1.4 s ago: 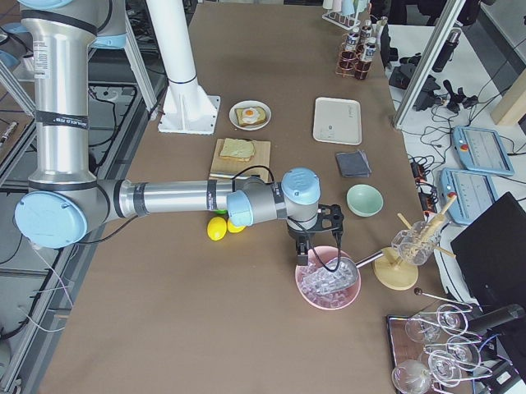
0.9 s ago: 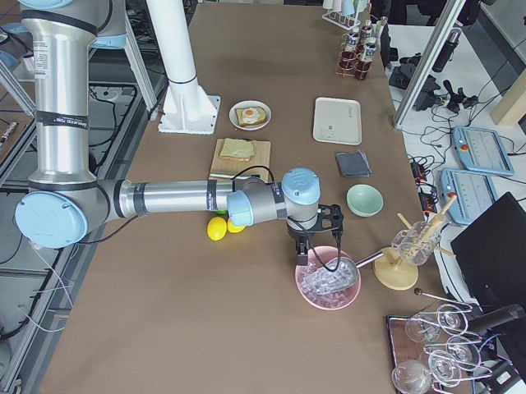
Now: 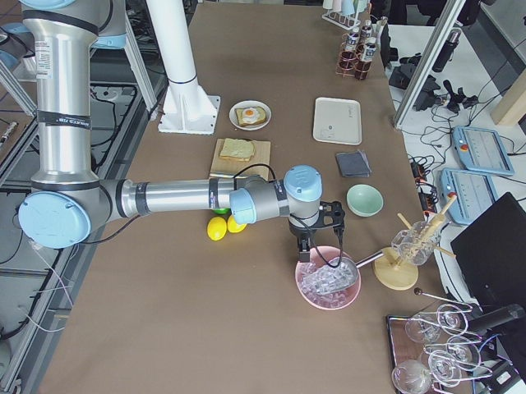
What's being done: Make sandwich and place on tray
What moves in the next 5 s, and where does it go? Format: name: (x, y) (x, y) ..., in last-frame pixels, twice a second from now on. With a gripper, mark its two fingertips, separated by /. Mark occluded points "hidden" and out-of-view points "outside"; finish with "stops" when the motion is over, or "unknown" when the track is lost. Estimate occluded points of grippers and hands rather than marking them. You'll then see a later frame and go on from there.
robot's left gripper: outside outside outside outside outside outside outside outside outside outside/(301, 3) (302, 13)/(303, 19)
robot's right gripper: (302, 230)/(304, 257) (302, 230)/(305, 257) (302, 233)/(305, 260) (301, 235)/(304, 262) (301, 234)/(304, 261) (303, 232)/(306, 259) (303, 231)/(306, 259) (303, 231)/(306, 258) (305, 227)/(309, 254) (310, 199)/(315, 223) (303, 161)/(305, 184)

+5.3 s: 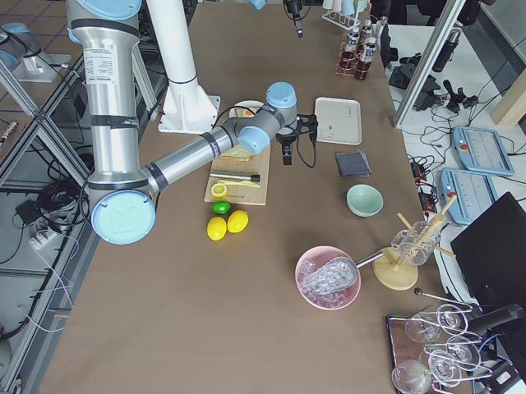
plain bread slice: (238, 149) (238, 149) (238, 149) (238, 149) (237, 149) (237, 148) (237, 146) (240, 139) (248, 122) (252, 114) (252, 113)
robot's left gripper: (300, 29)/(301, 35) (295, 38)/(297, 44) (295, 38)/(297, 44) (295, 39)/(297, 45) (295, 39)/(297, 45) (295, 39)/(297, 45) (295, 39)/(297, 45) (296, 40)/(297, 46) (296, 40)/(298, 47) stops
robot's right gripper: (289, 143)/(290, 164) (269, 136)/(268, 155) (253, 136)/(251, 154) (243, 142)/(241, 160) (239, 146)/(237, 163) (239, 151)/(238, 161) (241, 150)/(240, 152) (243, 135)/(243, 137) (252, 118)/(252, 119) stops

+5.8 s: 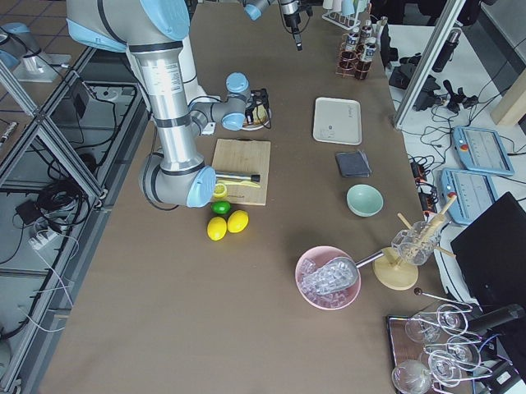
plain bread slice: (251, 112) (251, 111) (251, 111) (251, 111) (251, 111) (251, 111) (251, 111) (251, 111) (259, 105) (269, 98) (304, 97)
round white plate: (250, 115) (250, 115) (250, 115) (250, 115) (250, 115) (250, 115) (250, 115) (250, 115) (258, 110) (270, 103) (303, 102)
bread slice with fried egg: (251, 116) hidden hidden hidden (251, 116) (251, 116) (251, 116) (251, 116) (259, 110) (269, 103) (304, 102)
robot's left gripper: (298, 43)/(300, 49) (298, 44)/(300, 50) (292, 55)/(295, 60) (274, 74)/(276, 79) (253, 90)/(254, 94) (248, 96)/(248, 100) (248, 101)/(248, 104) (249, 104)/(250, 104) (256, 98)/(256, 98) (265, 92)/(266, 92) (289, 95)/(290, 95)
robot's right gripper: (251, 118)/(252, 121) (258, 108)/(260, 125) (278, 108)/(279, 127) (296, 117)/(294, 138) (304, 125)/(301, 146) stops

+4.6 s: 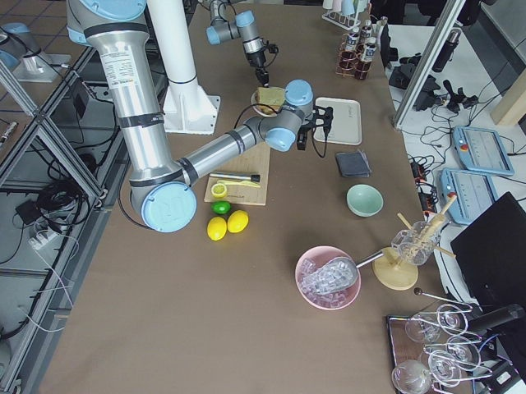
plain bread slice: (270, 97) (308, 98) (333, 101) (343, 105) (341, 108) stops
round white plate: (271, 102) (308, 102) (333, 105) (343, 108) (341, 112) (339, 116) stops
bread slice with fried egg: (270, 102) (308, 102) (333, 105) (343, 109) (341, 113) stops
robot's left gripper: (268, 91)/(268, 91) (293, 95)/(293, 95) (321, 99)/(322, 99) (327, 103)/(327, 103) (325, 106)/(325, 106) (324, 106)/(326, 106) (323, 103)/(330, 103) (317, 94)/(326, 94) (303, 64)/(312, 67) (300, 45)/(306, 52) (311, 12)/(312, 23)
robot's right gripper: (306, 126)/(303, 147) (306, 126)/(303, 147) (306, 127)/(303, 148) (307, 127)/(304, 148) (307, 129)/(305, 149) (308, 130)/(305, 150) (308, 130)/(305, 150) (308, 130)/(305, 150) (309, 131)/(306, 151) (316, 148)/(312, 167) (323, 192)/(326, 211)

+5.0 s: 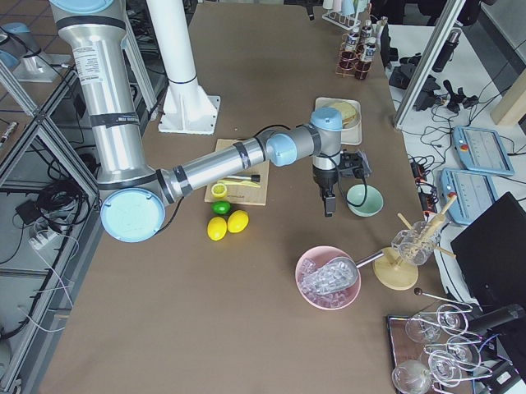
robot's left gripper: (311, 10)/(312, 20) outside outside outside stops
robot's right gripper: (323, 194)/(327, 214) (311, 223)/(318, 248) (292, 234)/(296, 262) (288, 237)/(291, 265) (287, 242)/(290, 270) (287, 247)/(289, 275) (289, 250)/(291, 278) stops

